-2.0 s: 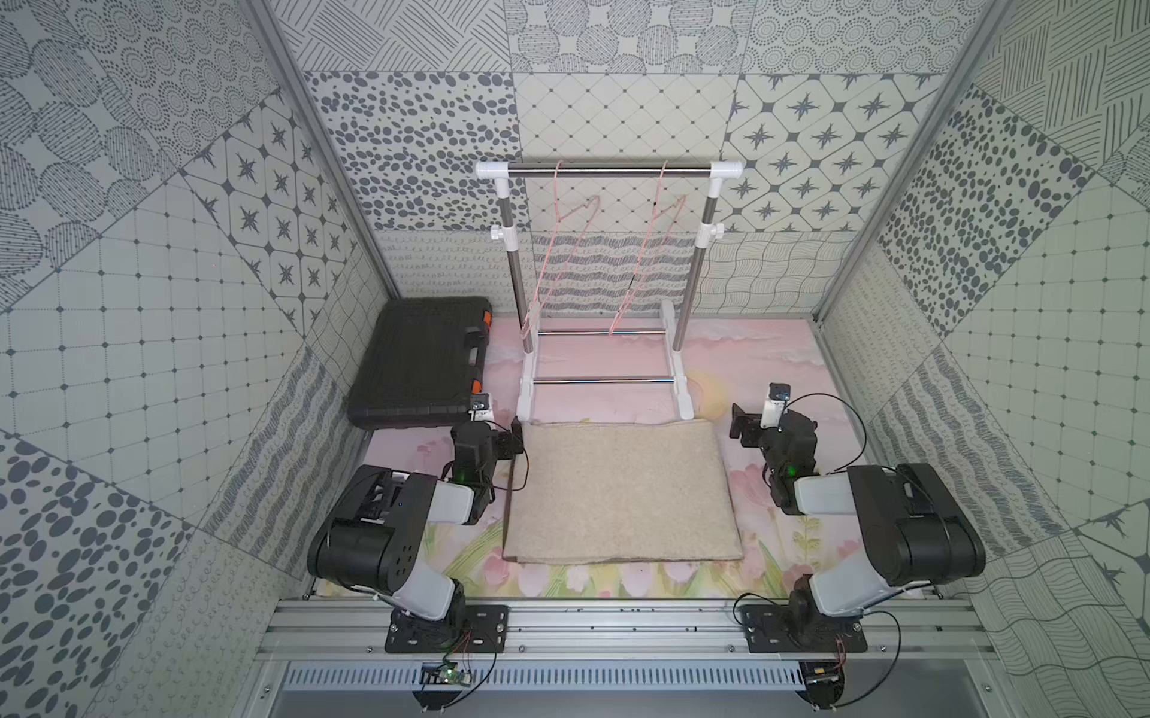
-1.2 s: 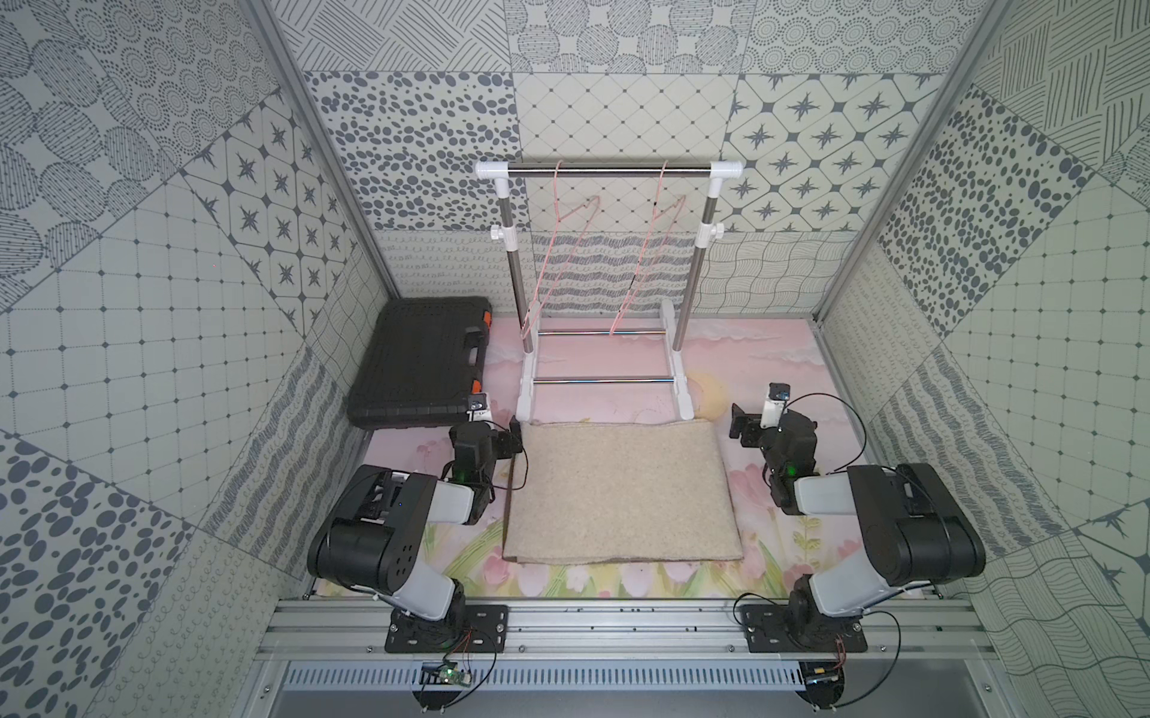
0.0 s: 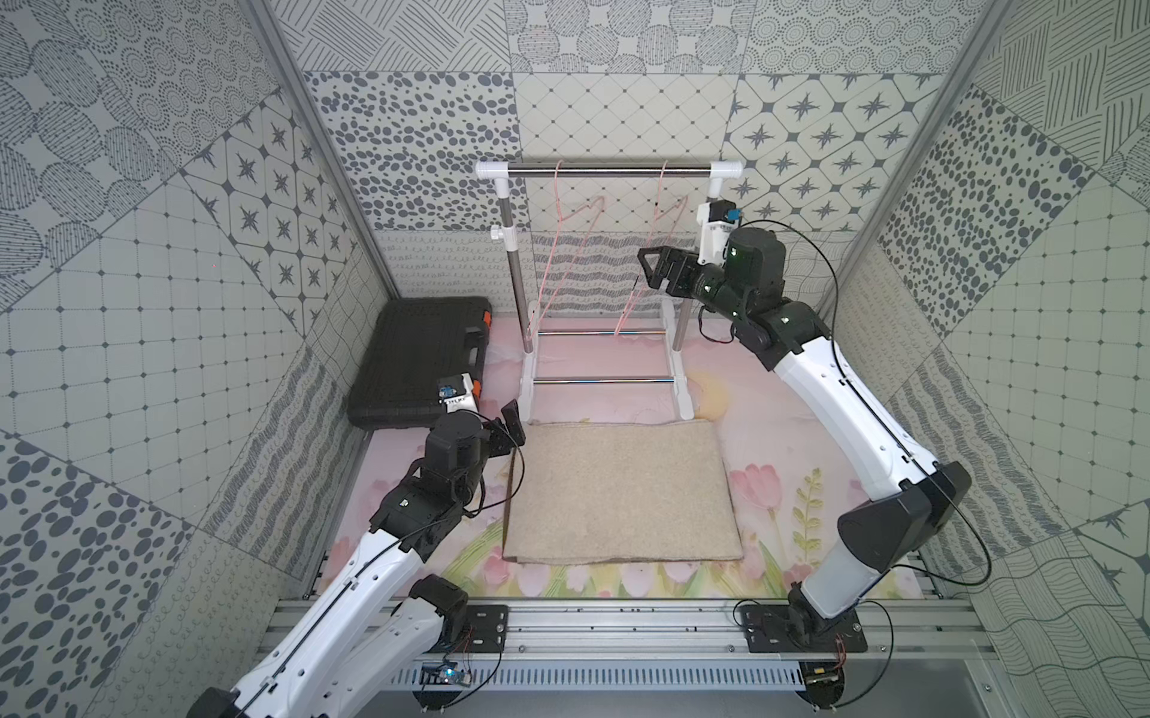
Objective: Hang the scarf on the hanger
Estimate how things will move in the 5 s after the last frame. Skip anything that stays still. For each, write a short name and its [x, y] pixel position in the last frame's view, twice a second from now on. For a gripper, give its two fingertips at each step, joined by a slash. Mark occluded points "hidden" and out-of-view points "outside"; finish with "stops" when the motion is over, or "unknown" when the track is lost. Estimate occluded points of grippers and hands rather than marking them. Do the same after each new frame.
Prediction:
pink hanger: [652, 250] [649, 250] [644, 248] [660, 251] [645, 382] [632, 460] [631, 470] [631, 476] [629, 477] [625, 477] [618, 477]
robot's left gripper: [465, 412]/[514, 402] [472, 428]/[520, 417] [476, 430]/[523, 420] [486, 416]/[532, 406] [525, 413]/[565, 402] [577, 474]/[612, 461] [587, 479]/[614, 462] [590, 457]/[611, 437] [601, 456]/[611, 445] [602, 453]/[603, 452] [596, 453]/[598, 452]
robot's right gripper: [639, 253]/[677, 260] [627, 250]/[656, 251] [632, 254]/[635, 254] [649, 256]/[652, 256] [627, 422]/[630, 421] [625, 460]/[627, 459] [617, 474]/[620, 473] [615, 482]/[617, 481] [612, 489]/[614, 487] [599, 493]/[614, 483] [680, 453]/[717, 455]

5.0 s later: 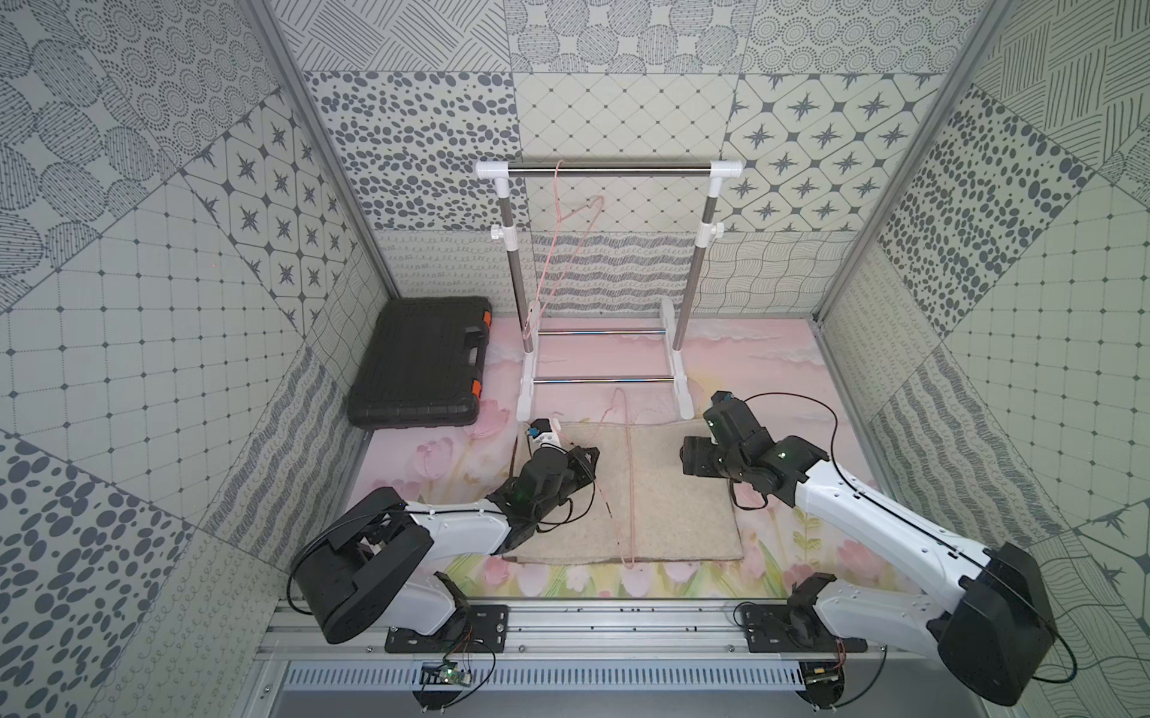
beige scarf: [622, 492] [622, 492] [615, 492] [591, 492] stops
brown plaid scarf: [622, 492] [622, 492] [615, 492] [593, 492] [593, 492] [593, 492] [593, 492] [599, 490] [617, 493] stops
robot's right gripper: [681, 453]/[717, 455] [708, 486]/[739, 492] [702, 474]/[703, 474] [616, 466]/[618, 466] [616, 469]/[618, 469] [605, 455]/[625, 453] [618, 486]/[636, 483] [657, 486]/[658, 486] [708, 517]/[757, 521] [608, 458]/[645, 454] [598, 471]/[609, 469]

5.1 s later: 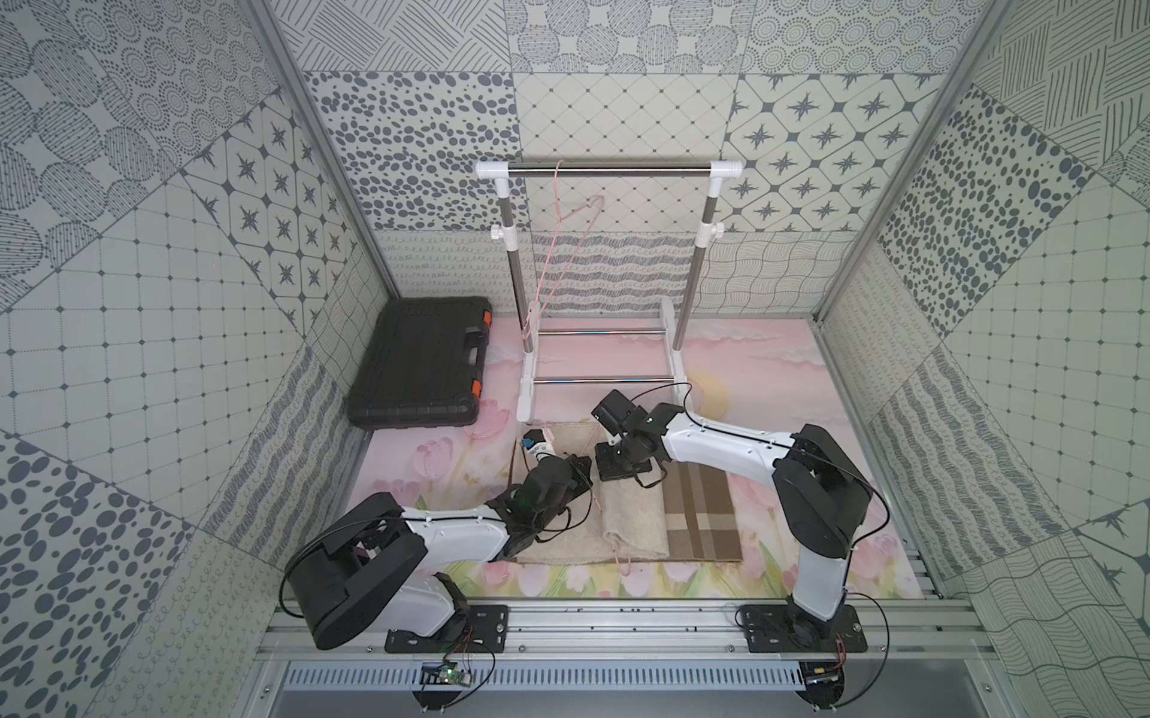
pink hanger: [613, 479] [613, 479] [613, 479] [619, 479] [622, 479] [620, 479] [629, 477] [634, 474] stops
robot's left gripper: [588, 462]/[589, 461] [587, 459]/[588, 458] [582, 456]/[584, 455] [596, 453]/[598, 452] [600, 452]/[602, 451] [597, 454]/[598, 453] [584, 458]/[609, 443] [569, 475]/[593, 461] [593, 477]/[609, 467] [610, 465]/[612, 464] [589, 467]/[602, 461]
robot's right gripper: [605, 472]/[607, 472] [589, 444]/[590, 444] [585, 480]/[586, 480] [602, 456]/[622, 458] [600, 486]/[614, 482] [595, 487]/[602, 484] [604, 480]/[606, 480] [622, 474]/[624, 474] stops

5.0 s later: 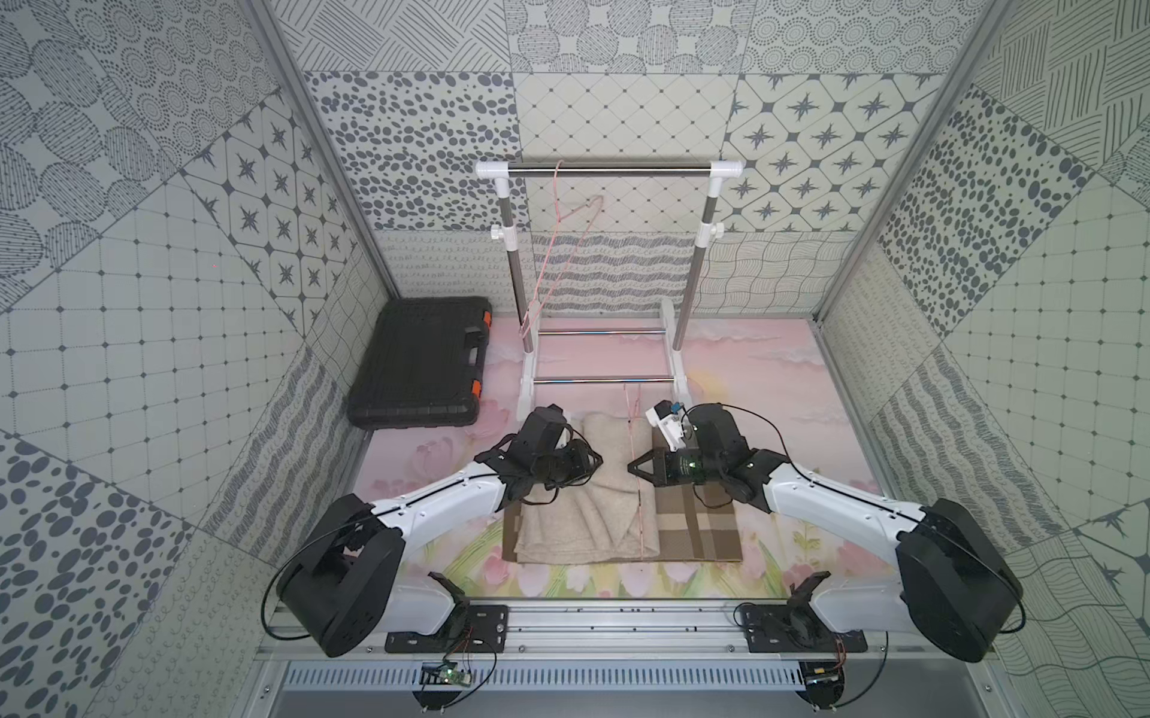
pink hanger: [638, 472] [638, 472] [640, 472] [639, 472] [635, 474] [643, 475] [656, 483] stops
robot's left gripper: [589, 467]/[602, 461] [589, 470]/[598, 466] [596, 475]/[596, 475] [570, 446]/[571, 446] [527, 465]/[528, 464] [532, 479]/[533, 478] [527, 473]/[542, 462] [590, 456]/[603, 450] [569, 469]/[592, 457] [575, 480]/[590, 472] [599, 459]/[600, 458]
robot's right gripper: [629, 468]/[630, 468] [630, 470]/[631, 470] [631, 469]/[633, 468] [635, 469]/[637, 469] [639, 475]/[640, 475] [654, 477]/[656, 477] [664, 484]/[665, 484] [667, 476]/[669, 475] stops

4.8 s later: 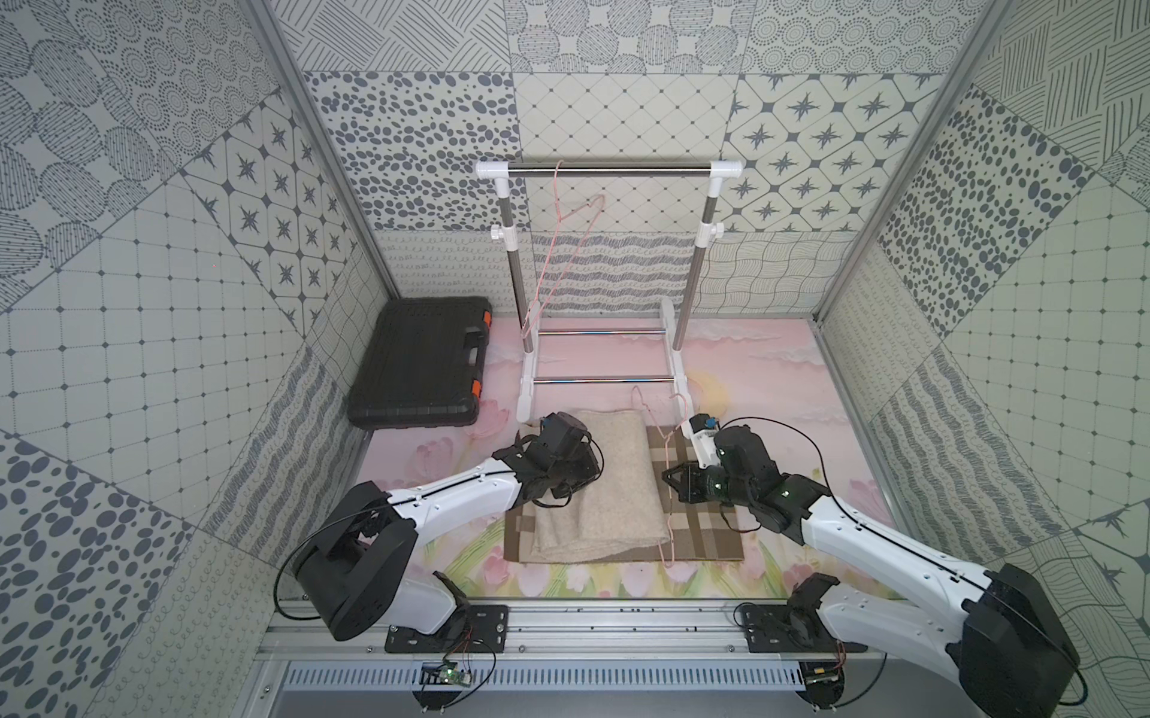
beige scarf: [591, 485] [582, 485] [586, 485] [598, 482] [601, 461] [607, 434] [620, 406] [640, 402] [652, 323] [653, 310] [648, 298]
pink hanger: [661, 477] [641, 470] [649, 470] [657, 466] [661, 444] [645, 429] [656, 390] [668, 336] [669, 257] [670, 247] [662, 246]
robot's left gripper: [595, 471]/[597, 470] [584, 431]/[585, 430] [539, 457]/[540, 456] [556, 496]/[557, 495] [579, 482]/[580, 481] [605, 454]/[606, 454] [596, 431]/[618, 412] [565, 375]/[588, 358] [546, 351]/[571, 335] [538, 344]/[562, 328] [532, 295]/[566, 282]
robot's right gripper: [664, 475]/[666, 475] [647, 470]/[648, 470] [657, 469]/[658, 469] [657, 464]/[659, 464] [656, 436]/[658, 435] [636, 426]/[638, 424] [651, 383]/[654, 381] [670, 323]/[673, 322] [674, 246]/[677, 245] [679, 238]/[682, 238] [663, 259]/[713, 253]

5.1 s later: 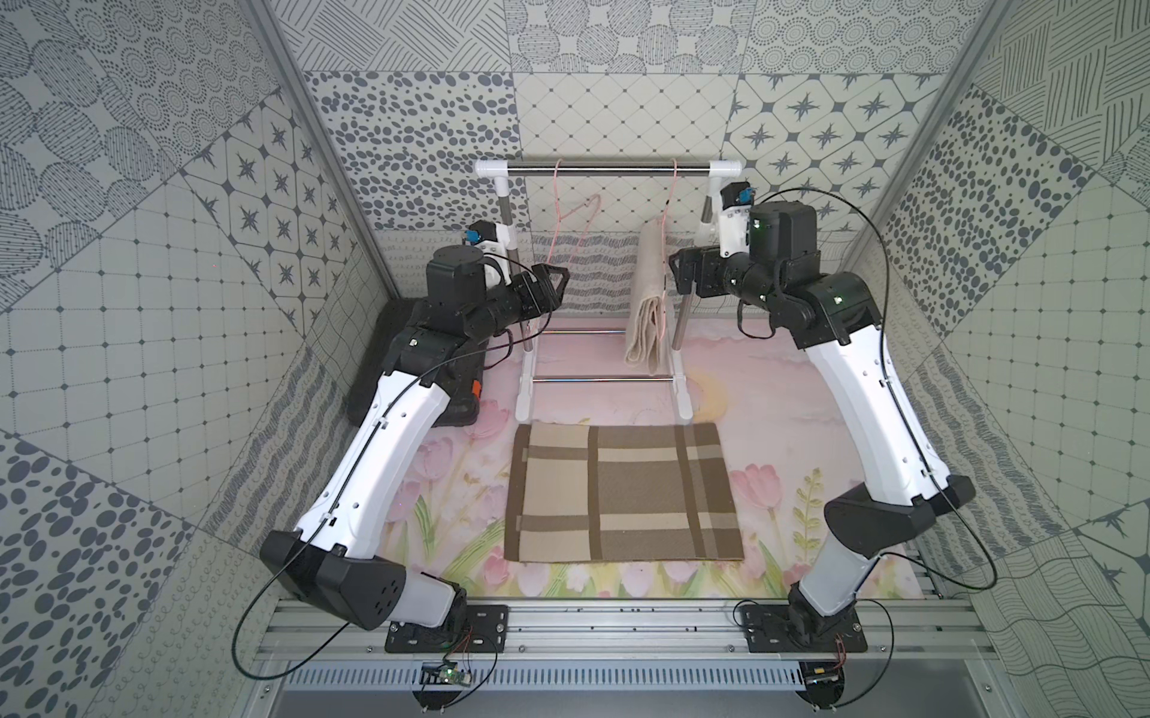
brown plaid scarf: [622, 494] [622, 494] [622, 494] [622, 494] [622, 494] [622, 494] [622, 494] [622, 494] [612, 491] [587, 488] [575, 492]
pink hanger: [559, 250] [559, 249] [562, 248] [553, 241] [533, 267] [519, 436] [586, 504] [584, 497] stops
robot's left gripper: [534, 286]/[569, 274] [544, 254]/[581, 255] [564, 233]/[567, 233] [557, 225]/[559, 226] [524, 251]/[526, 251] [508, 401]/[509, 401] [565, 493]/[567, 493] [568, 498]/[569, 497] [558, 497]/[559, 496] [566, 489]/[568, 488] [569, 485]/[570, 484]
robot's right gripper: [669, 260]/[720, 254] [682, 275]/[733, 268] [693, 267]/[733, 262] [684, 277]/[721, 273] [684, 310]/[729, 306] [687, 431]/[729, 438] [702, 471]/[743, 484] [695, 479]/[727, 488] [703, 484]/[704, 484] [594, 450]/[595, 450] [570, 487]/[571, 487]

